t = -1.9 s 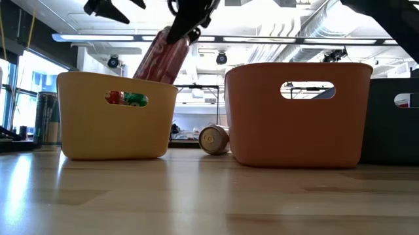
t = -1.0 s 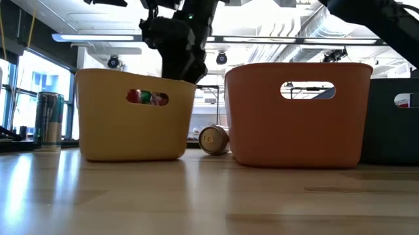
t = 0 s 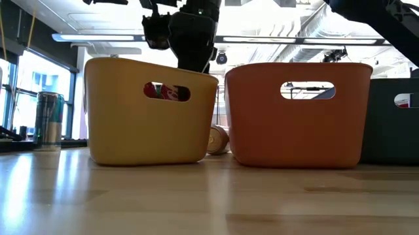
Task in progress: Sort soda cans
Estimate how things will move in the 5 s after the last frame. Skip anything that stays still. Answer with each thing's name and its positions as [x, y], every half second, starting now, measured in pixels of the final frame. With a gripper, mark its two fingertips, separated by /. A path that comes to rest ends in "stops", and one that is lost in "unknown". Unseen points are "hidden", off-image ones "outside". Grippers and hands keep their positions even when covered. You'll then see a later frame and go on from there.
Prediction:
robot's left gripper: [129, 3]/outside [129, 3]/outside [129, 4]/outside [124, 34]/[135, 18] [128, 34]/[140, 17] [139, 23]/[150, 2] [140, 22]/[149, 1] [141, 21]/outside [141, 21]/outside [144, 26]/[155, 3] [145, 27]/[156, 6]
robot's right gripper: [185, 100]/[188, 107] [190, 82]/[191, 92] [204, 50]/[204, 64] [218, 30]/[227, 39] [235, 21]/[240, 36] [352, 9]/[356, 33] outside outside outside outside outside

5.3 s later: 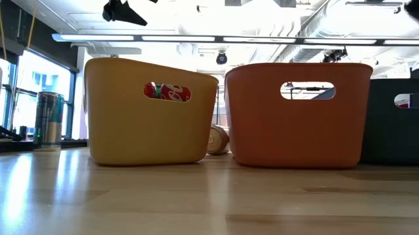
golden-orange can: [216, 140] [216, 140] [216, 140] [216, 140] [215, 140] [212, 140] [209, 140] [204, 140] [205, 140] [208, 140] [210, 140]
slim blue and silver can: hidden hidden hidden [285, 106] [280, 111] hidden hidden hidden hidden hidden [237, 16]
robot's left gripper: [147, 24]/[158, 3] [148, 23]/[158, 2] [149, 22]/[159, 1] [146, 25]/[156, 5] [146, 26]/[156, 5] [147, 25]/[156, 4] [144, 27]/[152, 6] [144, 27]/[153, 6] [143, 24]/[153, 3] [152, 14]/outside outside
robot's right gripper: outside outside [284, 61]/[290, 65] [277, 96]/[279, 97] [273, 94]/[280, 99] [267, 94]/[276, 99] [260, 131]/[261, 128] [276, 157]/[275, 151] [255, 124]/[255, 120] [245, 77]/[249, 77] outside

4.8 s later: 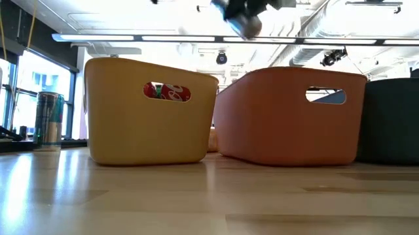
slim blue and silver can: [237, 16] hidden hidden hidden hidden [253, 52] [256, 59] [258, 66] [260, 70] [259, 70] [265, 71]
robot's left gripper: outside outside outside outside outside [262, 54]/[271, 41] [267, 55]/[276, 42] [269, 54]/[279, 44] [269, 55]/[279, 45] [269, 53]/[279, 44] [265, 47]/[279, 32]
robot's right gripper: [225, 21]/[235, 27] outside outside outside outside outside outside/[284, 3] [247, 37]/[275, 49] [252, 49]/[278, 58] [251, 51]/[270, 58] [279, 45]/[294, 49]

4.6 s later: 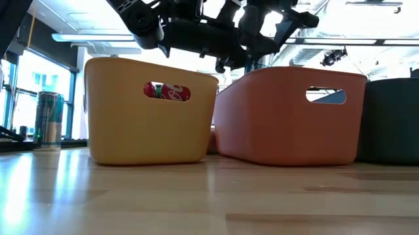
slim blue and silver can: [259, 70] [267, 71] [275, 72] hidden hidden hidden hidden hidden hidden hidden hidden
robot's left gripper: [269, 53]/[280, 43] [261, 46]/[275, 33] [222, 20]/[231, 1] outside outside outside outside [72, 58]/[82, 59] [61, 74]/[77, 81] [37, 80]/[63, 83] [41, 91]/[67, 94]
robot's right gripper: [252, 51]/[269, 57] [280, 41]/[296, 45] [272, 46]/[285, 51] [271, 85]/[284, 87] [271, 98]/[284, 100] [266, 85]/[285, 89] [274, 47]/[289, 54] [269, 37]/[287, 41] [258, 50]/[276, 55] [257, 66]/[272, 70] [254, 65]/[269, 71]

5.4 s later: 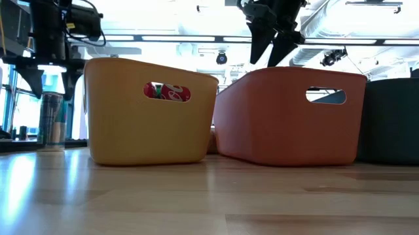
slim teal and silver can: [52, 121] [52, 121] [86, 103] [143, 50] [220, 27] [235, 46] [233, 76] [234, 99] hidden hidden hidden
robot's left gripper: [42, 98]/[68, 100] [49, 103]/[69, 105] [69, 95]/[86, 93] [128, 38]/[139, 30] [207, 19]/[215, 5] [214, 28]/[221, 15] [228, 61]/[234, 52] [234, 87]/[239, 81] [238, 90]/[243, 84] [237, 64]/[242, 56] [209, 81]/[218, 74]
robot's right gripper: [252, 65]/[268, 71] [255, 66]/[270, 71] [261, 49]/[276, 56] [273, 2]/[289, 18] outside outside outside outside outside stops

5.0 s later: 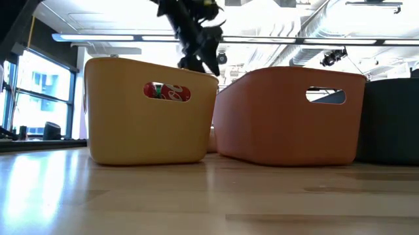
golden-orange can: [211, 140] [211, 140] [211, 140] [211, 140] [211, 140] [211, 140] [211, 140] [211, 140] [210, 135] [209, 103] [214, 56]
robot's left gripper: [209, 81]/[218, 74] [206, 108]/[216, 103] [204, 123]/[221, 117] [196, 126]/[211, 124] [187, 127]/[203, 127] [196, 132]/[205, 137] [193, 141]/[206, 144] [192, 150]/[203, 151] [188, 150]/[196, 151] [191, 116]/[198, 114] [193, 65]/[196, 61]

